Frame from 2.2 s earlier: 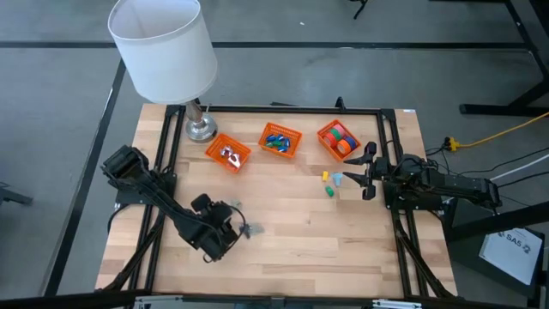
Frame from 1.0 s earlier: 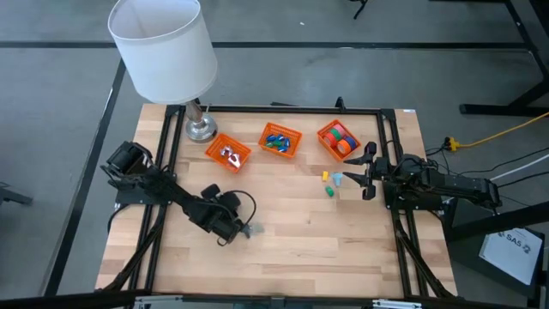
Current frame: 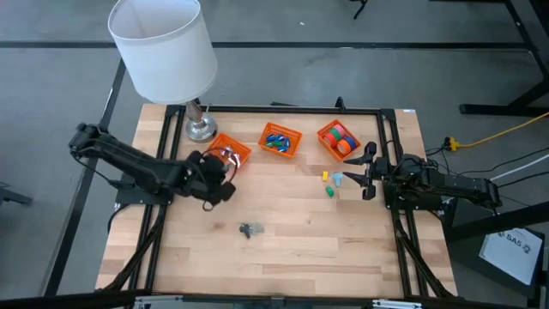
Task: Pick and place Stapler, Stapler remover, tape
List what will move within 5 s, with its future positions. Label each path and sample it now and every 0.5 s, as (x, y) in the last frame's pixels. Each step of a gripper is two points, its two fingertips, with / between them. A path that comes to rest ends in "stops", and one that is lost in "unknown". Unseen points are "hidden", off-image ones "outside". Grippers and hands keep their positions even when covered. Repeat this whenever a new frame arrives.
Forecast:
robot's left gripper: (226, 167)/(227, 169) (221, 147)/(223, 148) (223, 150)/(225, 151) (223, 147)/(229, 151) (228, 150)/(237, 156) (244, 195)/(248, 204) (239, 224)/(241, 233) (238, 220)/(241, 229) (239, 219)/(241, 226) (239, 216)/(241, 220) (242, 217)/(243, 220)

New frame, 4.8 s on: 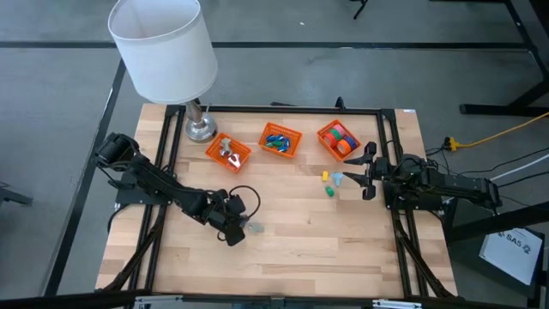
black staple remover: hidden (244, 225) (246, 209) hidden hidden hidden hidden hidden hidden (233, 156) (233, 156)
robot's left gripper: (241, 217)/(243, 221) (243, 219)/(243, 220) (245, 209)/(245, 209) (243, 180)/(243, 180) (237, 155)/(237, 155) (236, 157)/(236, 157) (237, 157)/(238, 158) (239, 155)/(243, 159) (254, 170)/(256, 175) (253, 204)/(254, 210) (257, 231)/(257, 237)

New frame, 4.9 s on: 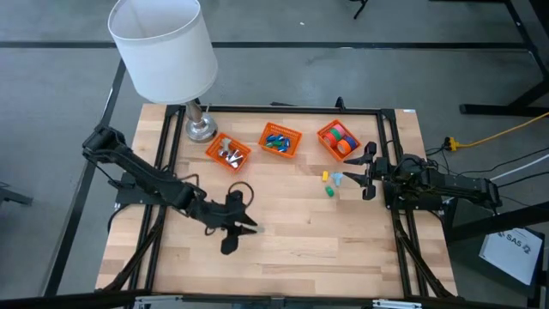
robot's left gripper: (257, 225)/(256, 231) (261, 235)/(261, 241) (266, 226)/(266, 232) (260, 220)/(263, 224) (259, 219)/(263, 223) (257, 225)/(260, 228) (259, 227)/(259, 227) (262, 212)/(262, 213) (246, 176)/(247, 176) (232, 149)/(232, 149) (221, 148)/(221, 148)

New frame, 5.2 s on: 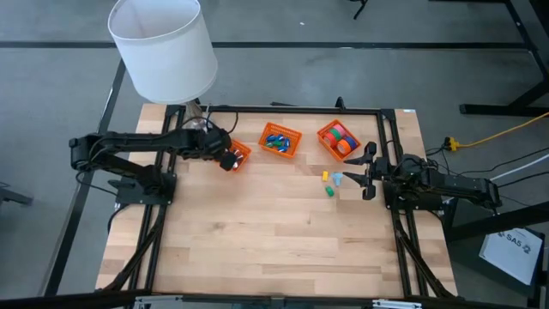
robot's left gripper: (221, 150)/(221, 150) (225, 147)/(229, 149) (234, 157)/(237, 160) (248, 172)/(250, 178) (254, 190)/(254, 197) (238, 185)/(238, 192) (222, 177)/(221, 183) (215, 172)/(215, 179) stops

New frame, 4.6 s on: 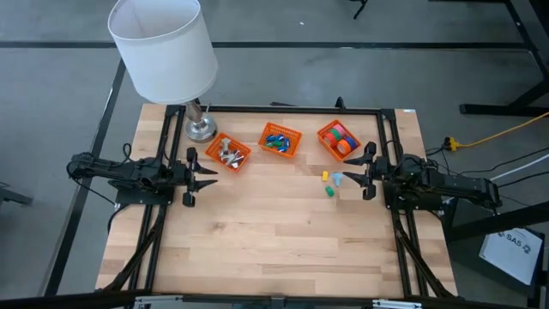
light blue staple remover: (337, 179) (337, 179) (337, 179) (337, 179) (337, 179) (337, 179) (337, 179) (337, 179) (334, 176) (329, 172) (324, 167)
robot's right gripper: (343, 173)/(343, 162) (343, 172)/(344, 161) (347, 170)/(346, 160) (345, 173)/(345, 163) (338, 170)/(339, 161) (337, 167)/(342, 160) (342, 174)/(348, 169) (342, 172)/(348, 167) (337, 179)/(343, 173) (338, 175)/(339, 175) (329, 172)/(329, 172)

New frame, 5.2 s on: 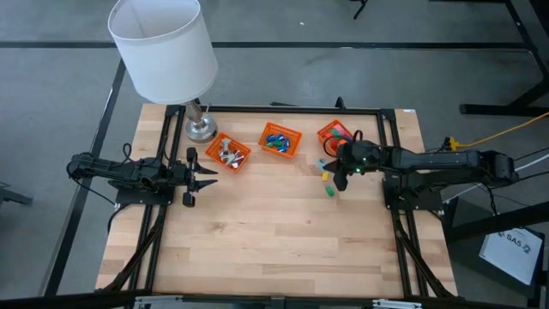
light blue staple remover: (322, 166) (296, 157) (285, 153) (273, 148) (270, 152) (273, 162) (274, 173) (271, 190) (269, 207) (267, 221) (267, 221)
robot's left gripper: (218, 174)/(218, 180) (218, 174)/(218, 180) (217, 172)/(217, 179) (217, 156)/(219, 161) (233, 146)/(236, 155) (268, 154)/(268, 164) (279, 164)/(276, 174) (279, 168)/(276, 176) (279, 167)/(279, 168) (278, 175)/(278, 176) (275, 200)/(272, 205)
robot's right gripper: (324, 168)/(324, 168) (301, 160)/(301, 160) (282, 156)/(282, 156) (274, 151)/(274, 151) (274, 158)/(274, 158) (280, 169)/(280, 169) (281, 171)/(281, 171) (280, 169)/(280, 169) (278, 165)/(278, 165) (278, 167)/(278, 166) (279, 185)/(276, 178)

